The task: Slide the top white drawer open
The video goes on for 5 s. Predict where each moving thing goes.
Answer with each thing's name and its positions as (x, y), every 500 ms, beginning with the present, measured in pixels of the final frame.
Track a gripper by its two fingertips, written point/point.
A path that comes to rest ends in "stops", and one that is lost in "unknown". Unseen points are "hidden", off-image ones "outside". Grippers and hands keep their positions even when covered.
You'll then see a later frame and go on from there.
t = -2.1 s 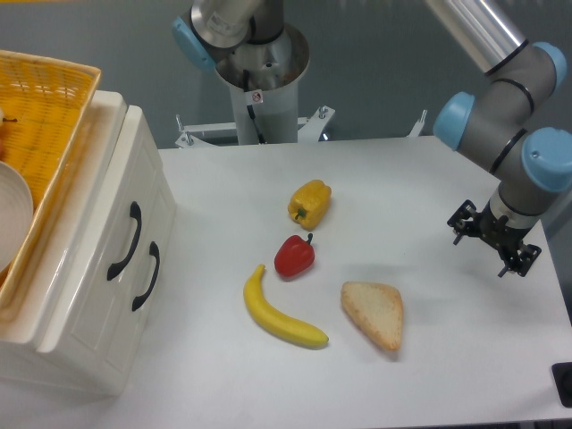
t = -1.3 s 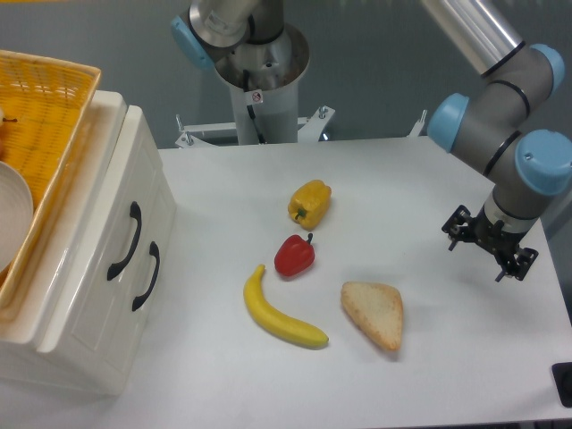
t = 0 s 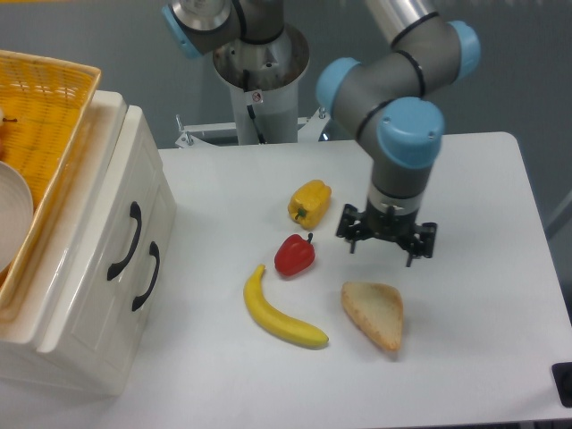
gripper: (405, 261)/(354, 249) (366, 250)/(312, 242) (307, 245)/(255, 233) (269, 257)/(215, 243) (267, 257)/(213, 243) (235, 243)/(179, 231) (190, 243)/(134, 229) (189, 247)/(134, 235) (184, 247)/(130, 235) (185, 250)/(131, 238) (183, 253)/(129, 241)

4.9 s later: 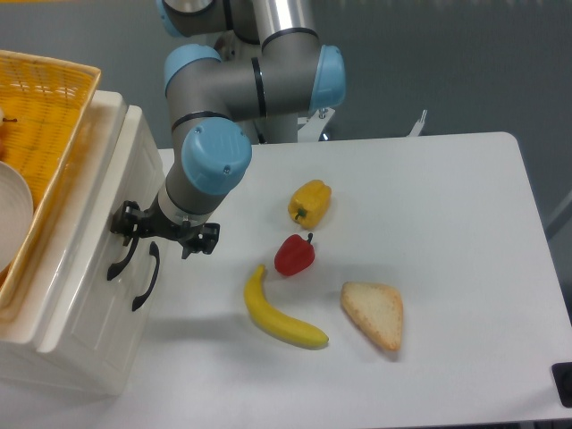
top white drawer: (38, 240) (40, 240) (42, 240) (46, 240) (50, 240) (55, 241) (63, 242) (75, 243) (88, 244) (100, 245) (114, 246)
gripper: (183, 252)/(129, 240) (189, 256)/(135, 243) (191, 256)/(137, 243) (195, 258)/(142, 246) (200, 258)/(146, 245) (204, 257)/(150, 245) (214, 260)/(161, 249) (225, 261)/(171, 250) (237, 260)/(183, 251) (248, 261)/(195, 252) (263, 261)/(210, 252)

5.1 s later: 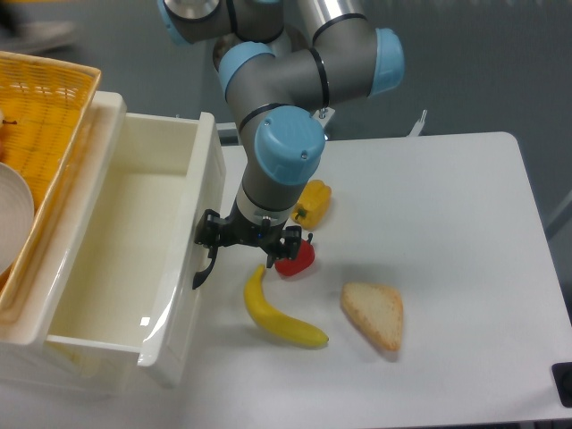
top white drawer: (117, 246) (127, 247) (136, 247) (145, 248) (149, 248) stops
gripper: (267, 262)/(213, 253) (276, 262)/(223, 253) (285, 262)/(232, 253) (296, 262)/(244, 254) (296, 265)/(245, 256) (296, 265)/(246, 257) (296, 263)/(246, 255) (296, 262)/(247, 254) (306, 259)/(257, 250) (344, 262)/(294, 256) (387, 261)/(335, 250)

